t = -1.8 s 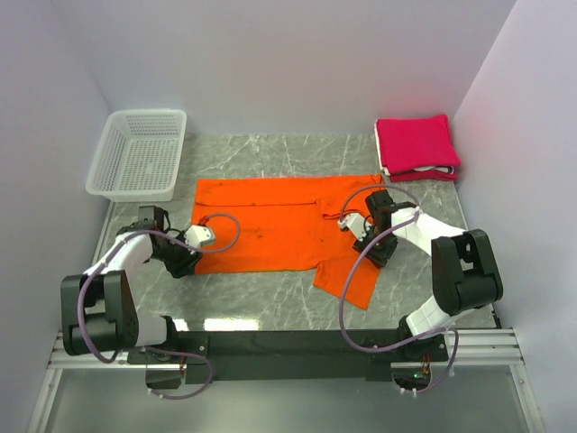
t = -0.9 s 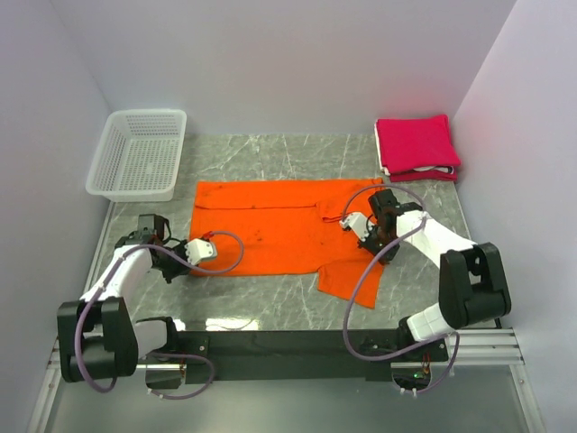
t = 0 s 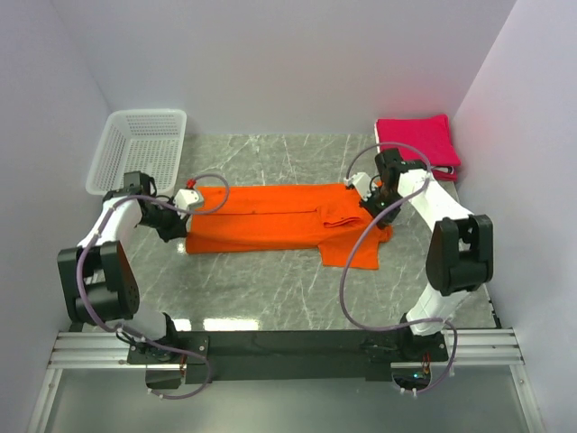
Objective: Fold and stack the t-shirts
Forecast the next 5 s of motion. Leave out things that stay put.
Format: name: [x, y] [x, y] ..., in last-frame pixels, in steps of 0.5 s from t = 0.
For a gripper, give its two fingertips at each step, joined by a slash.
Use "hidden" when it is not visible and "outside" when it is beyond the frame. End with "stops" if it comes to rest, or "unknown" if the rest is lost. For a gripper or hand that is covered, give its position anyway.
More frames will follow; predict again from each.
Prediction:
robot's left gripper: [187, 234]/[187, 234] [190, 223]/[190, 223] [188, 216]/[194, 223] [186, 202]/[196, 212] [186, 203]/[196, 213] [186, 201]/[196, 210] [188, 204]/[198, 213] [188, 206]/[198, 214] [189, 203]/[199, 212] [191, 203]/[202, 212] [199, 202]/[209, 210]
robot's right gripper: [381, 228]/[381, 228] [379, 221]/[379, 221] [374, 219]/[381, 214] [366, 251]/[376, 251] [364, 259]/[373, 260] [358, 241]/[358, 241] [350, 186]/[350, 186] [354, 180]/[354, 180] [352, 209]/[352, 209] [352, 223]/[357, 223] [355, 202]/[357, 202]

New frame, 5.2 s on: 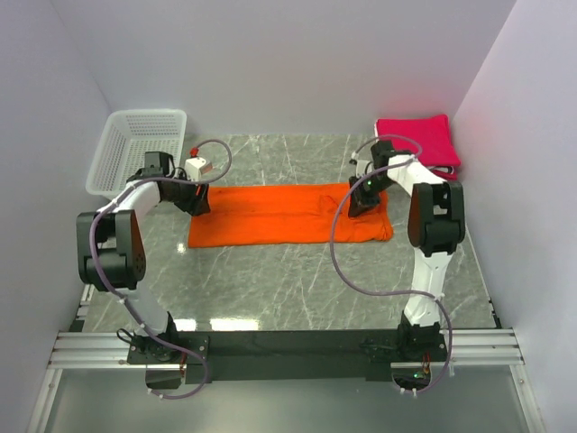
orange t-shirt: [290, 215] [290, 215] [286, 214] [286, 214] [286, 214] [287, 215] [290, 217] [290, 217] [284, 220] [278, 222] [273, 226]
robot's left gripper: [200, 203]/[210, 210] [209, 202]/[215, 208] [198, 207]/[207, 215] [197, 211]/[207, 220] [197, 223]/[206, 230] [197, 232]/[198, 233] [199, 225]/[203, 231] [211, 211]/[213, 213] [199, 233]/[200, 234] [199, 247]/[202, 250] [204, 226]/[209, 231]
robot's right gripper: [350, 216]/[352, 216] [350, 209]/[353, 209] [366, 207]/[376, 206] [386, 222]/[394, 224] [385, 226]/[388, 227] [393, 218]/[393, 218] [395, 214]/[401, 213] [385, 210]/[386, 210] [362, 214]/[363, 214] [351, 180]/[352, 179] [318, 164]/[320, 163]

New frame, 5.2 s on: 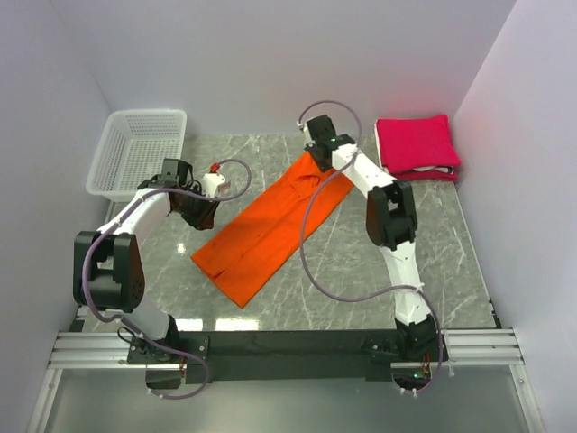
orange t-shirt: [273, 226] [275, 224] [275, 224] [285, 236] [287, 239] [287, 241] [288, 241] [288, 239] [284, 222] stops
robot's left gripper: [208, 221]/[213, 226] [234, 223]/[238, 229] [245, 229]/[245, 230] [261, 266]/[261, 268] [260, 232]/[264, 237] [288, 178]/[291, 179] [316, 183]/[318, 183] [313, 179]/[314, 178] [292, 156]/[293, 156] [283, 128]/[299, 130] [261, 165]/[263, 165]
robot's right gripper: [327, 166]/[331, 164] [328, 187]/[328, 187] [331, 192]/[331, 192] [327, 188]/[327, 188] [310, 184]/[310, 184] [335, 153]/[339, 154] [364, 172]/[368, 173] [365, 173]/[369, 174] [365, 175]/[368, 176] [356, 186]/[360, 187] [318, 230]/[319, 229]

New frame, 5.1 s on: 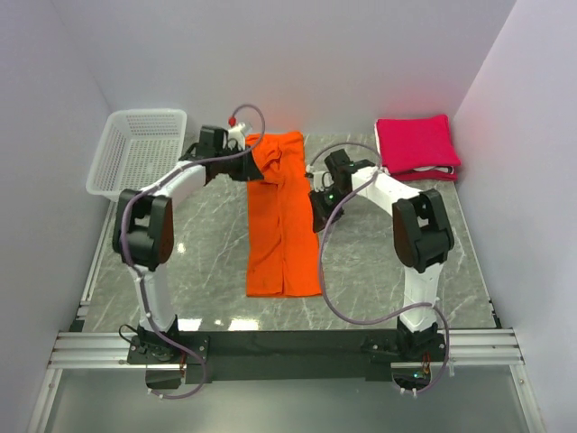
robot's left gripper: [262, 177]/[263, 177] [264, 197]/[264, 197] [253, 194]/[259, 196] [215, 192]/[232, 219] [236, 281]/[235, 289] [243, 284]/[242, 294] [245, 282]/[242, 292] [247, 284]/[243, 296] [249, 290]/[249, 290] [250, 294]/[250, 294] [248, 257]/[248, 257]
robot's right gripper: [314, 231]/[315, 231] [301, 242]/[301, 242] [303, 239]/[306, 238] [323, 257]/[326, 229] [324, 297]/[319, 282] [313, 291]/[308, 277] [310, 291]/[307, 284] [309, 287]/[309, 287] [310, 288]/[310, 288] [311, 296]/[311, 296] [312, 258]/[312, 258]

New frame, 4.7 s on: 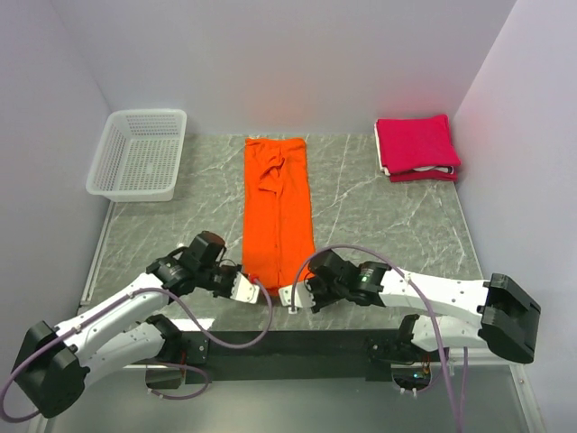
orange t-shirt: [278, 216] [278, 206] [278, 197] [277, 192] [277, 192] [277, 192] [277, 192] [277, 192] [277, 192] [277, 192] [276, 203]
robot's left gripper: [250, 287]/[250, 287] [248, 246]/[248, 246] [247, 215]/[247, 215] [249, 199]/[249, 199] [244, 180]/[245, 188] [239, 208]/[240, 219] [249, 240]/[248, 251] [248, 239]/[248, 248] [246, 236]/[246, 246] [245, 242]/[245, 244] [245, 251]/[245, 251]
robot's right gripper: [313, 290]/[313, 290] [310, 247]/[310, 247] [304, 213]/[304, 213] [302, 196]/[302, 196] [304, 196]/[302, 184] [312, 214]/[311, 202] [313, 246]/[310, 236] [310, 239]/[310, 239] [310, 239]/[310, 239] [310, 239]/[310, 239] [312, 246]/[312, 246]

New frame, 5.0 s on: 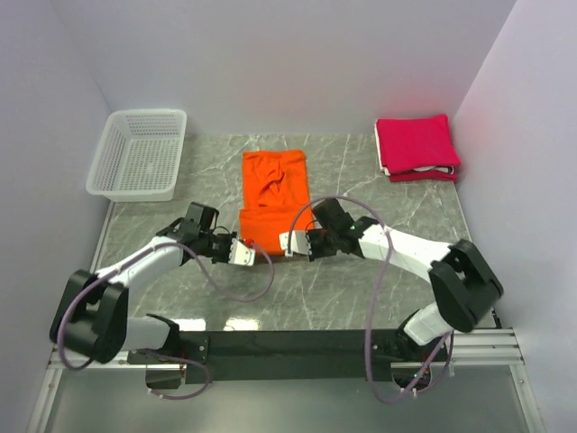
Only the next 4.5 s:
orange t-shirt: [276, 204] [281, 242] [280, 241] [282, 236] [283, 227] [280, 243] [275, 277] stops
robot's left gripper: [245, 253]/[245, 253] [244, 282]/[244, 282] [240, 259]/[240, 259] [243, 216]/[243, 216] [251, 196]/[251, 196] [249, 219]/[249, 219] [245, 235]/[247, 239] [266, 229]/[266, 239] [278, 241]/[277, 252] [280, 250]/[280, 252]
robot's right gripper: [312, 248]/[312, 248] [317, 283]/[317, 283] [325, 265]/[325, 265] [323, 220]/[323, 220] [313, 199]/[313, 199] [313, 222]/[313, 222] [314, 247]/[316, 243] [292, 232]/[293, 231] [284, 241]/[285, 241] [282, 245]/[283, 245]

